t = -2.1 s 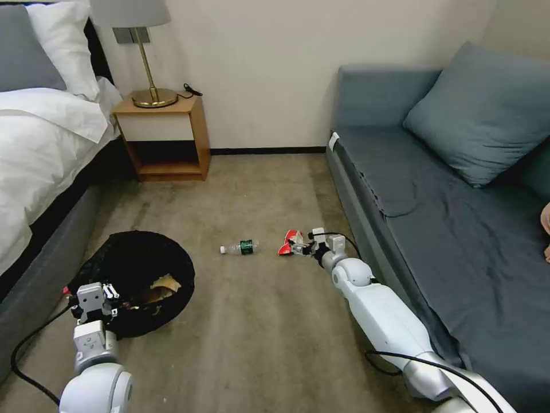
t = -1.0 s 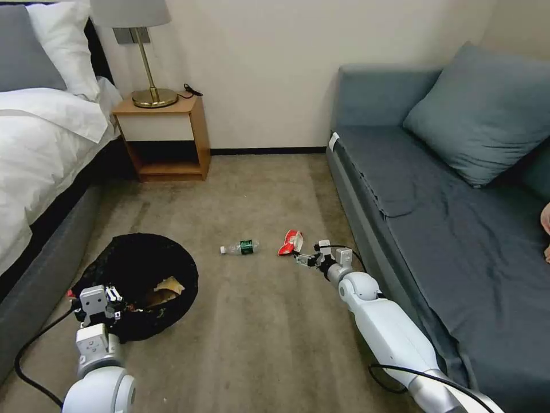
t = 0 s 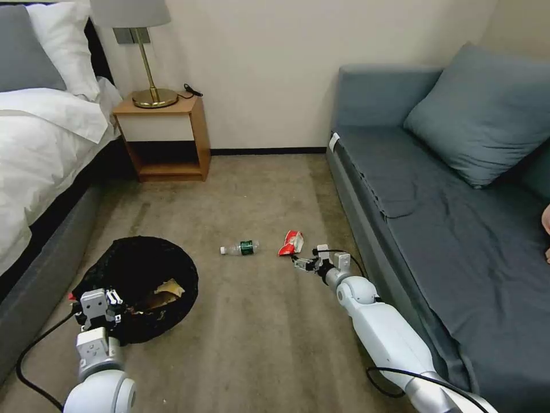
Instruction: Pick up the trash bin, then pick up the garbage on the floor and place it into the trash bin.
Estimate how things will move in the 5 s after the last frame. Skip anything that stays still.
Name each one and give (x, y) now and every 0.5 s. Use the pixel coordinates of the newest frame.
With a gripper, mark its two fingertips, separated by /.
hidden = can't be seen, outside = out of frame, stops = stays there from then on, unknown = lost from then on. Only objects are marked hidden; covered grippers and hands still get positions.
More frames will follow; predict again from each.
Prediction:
clear plastic bottle with green label: (240, 249) (239, 254) (238, 263) (237, 272) (236, 283) (235, 296) (233, 311) (232, 333) (229, 351) (229, 358) (229, 358)
red and white snack wrapper: (291, 244) (291, 249) (292, 257) (292, 266) (293, 277) (295, 289) (296, 303) (299, 323) (300, 340) (301, 347) (301, 347)
robot's right gripper: (316, 253)/(292, 256) (316, 253)/(293, 256) (316, 253)/(293, 256) (314, 255)/(290, 259) (311, 253)/(288, 258) (310, 253)/(287, 259) (307, 258)/(284, 265) (304, 259)/(282, 267) (300, 261)/(277, 271) (283, 260)/(263, 275) (251, 275)/(233, 296)

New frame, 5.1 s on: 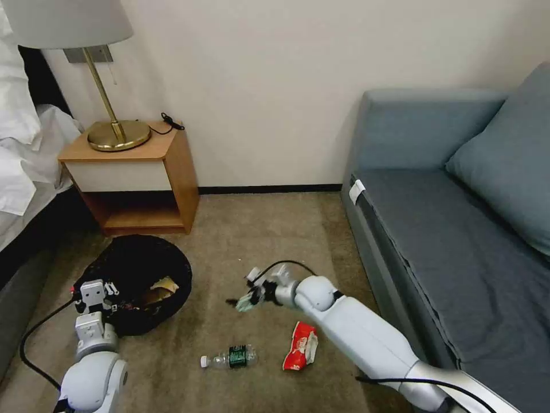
trash bin with black liner: (134, 285) (135, 285) (136, 285) (141, 282) (143, 281) (143, 282) (142, 283) (142, 283) (143, 282) stops
clear plastic bottle with green label: (229, 358) (229, 358) (229, 358) (229, 358) (229, 360) (230, 359) (233, 355) (240, 335) (251, 303) (238, 260) (202, 233)
robot's right gripper: (245, 280)/(228, 303) (229, 332)/(216, 365) (233, 340)/(222, 374) (238, 345)/(227, 378) (239, 347)/(229, 380) (237, 353)/(231, 369) (237, 355)/(235, 361) (245, 336)/(243, 342) (256, 299)/(253, 303) (249, 256)/(246, 260) (211, 227)/(207, 232)

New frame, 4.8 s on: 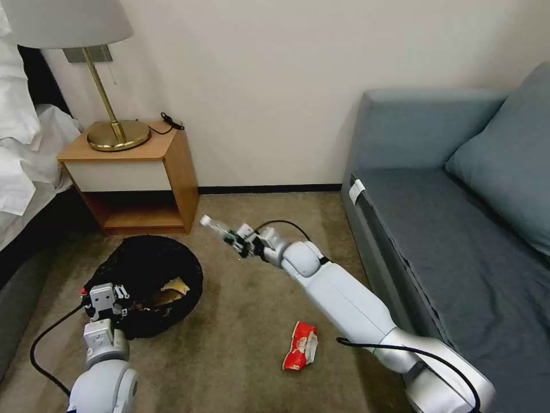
trash bin with black liner: (145, 286) (150, 282) (150, 281) (153, 281) (157, 281) (157, 282) (157, 282) (156, 281) (155, 275) (159, 277) (163, 279)
clear plastic bottle with green label: (226, 235) (155, 230) (148, 255) (169, 267) (173, 271) (166, 285) (160, 289) (154, 288) (152, 283) (156, 285) (160, 287)
robot's left gripper: (111, 276)/(113, 276) (118, 271)/(120, 271) (119, 271)/(121, 270) (121, 269)/(123, 269) (127, 269)/(128, 269) (128, 270)/(130, 269) (127, 269)/(128, 269) (126, 268)/(128, 267) (123, 262)/(125, 262) (130, 263)/(132, 263) (135, 263)/(137, 262)
robot's right gripper: (225, 231)/(221, 236) (165, 233)/(161, 238) (158, 258)/(154, 264) (182, 273)/(178, 278) (185, 269)/(179, 279) (198, 260)/(180, 285) (208, 247)/(189, 273) (236, 232)/(217, 256) (262, 245)/(243, 267) (307, 275)/(288, 297) (312, 296)/(293, 319)

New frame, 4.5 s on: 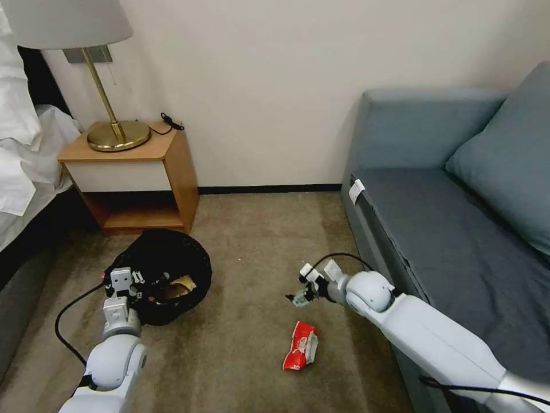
trash bin with black liner: (159, 277) (163, 279) (167, 281) (164, 283) (162, 286) (161, 287) (158, 289) (158, 288) (160, 289) (163, 290) (165, 289)
clear plastic bottle with green label: (156, 285) (160, 287) (164, 288) (162, 290) (159, 293) (158, 293) (156, 295) (155, 294) (158, 294) (162, 296) (163, 295)
red and white snack wrapper: (301, 347) (301, 347) (301, 347) (301, 347) (301, 347) (301, 347) (301, 347) (303, 352) (307, 349) (308, 333) (296, 290)
robot's left gripper: (130, 263)/(132, 263) (135, 263)/(137, 262) (139, 266)/(141, 266) (137, 270)/(139, 270) (132, 273)/(134, 272) (131, 272)/(133, 272) (129, 274)/(131, 274) (128, 273)/(130, 273) (130, 272)/(132, 272) stops
robot's right gripper: (307, 275)/(288, 297) (312, 296)/(293, 319) (315, 317)/(295, 340) (322, 329)/(300, 349) (325, 328)/(303, 344) (323, 330)/(301, 346) (318, 333)/(298, 347) (313, 339)/(305, 345) (311, 339)/(311, 339) (313, 324)/(313, 325) (306, 291)/(306, 291)

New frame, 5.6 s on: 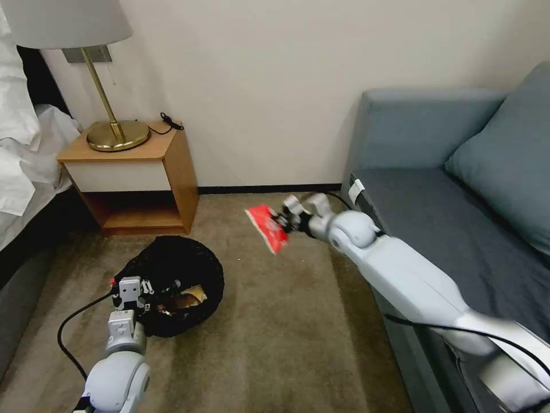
trash bin with black liner: (169, 286) (174, 279) (178, 278) (182, 277) (182, 276) (179, 276) (172, 275) (162, 281) (157, 288) stops
red and white snack wrapper: (269, 227) (209, 222) (203, 240) (198, 259) (195, 269) (194, 275) (190, 273) (180, 275) (172, 282) (162, 286) (159, 291)
robot's left gripper: (140, 270)/(142, 270) (146, 264)/(148, 264) (152, 257)/(154, 257) (156, 262)/(157, 261) (155, 262)/(157, 262) (146, 264)/(147, 263) (132, 269)/(133, 269) (122, 285)/(124, 284) (115, 295)/(127, 284) (88, 301)/(121, 278) (88, 275)/(131, 261)
robot's right gripper: (271, 216)/(271, 216) (216, 210)/(216, 210) (201, 239)/(201, 239) (203, 252)/(203, 253) (210, 250)/(198, 262) (231, 221)/(208, 239) (268, 215)/(244, 227) (274, 220)/(250, 231) (277, 224)/(253, 235) (282, 221)/(258, 231) (298, 221)/(272, 224)

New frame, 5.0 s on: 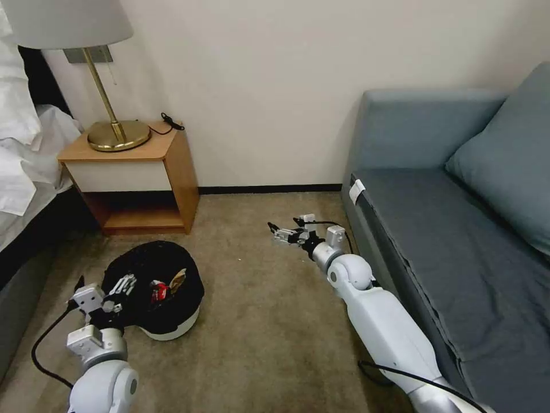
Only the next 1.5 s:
robot's left gripper: (88, 275)/(131, 261) (130, 249)/(172, 246) (144, 248)/(185, 246) (144, 248)/(184, 246)
robot's right gripper: (298, 221)/(272, 224) (302, 234)/(277, 233) stops

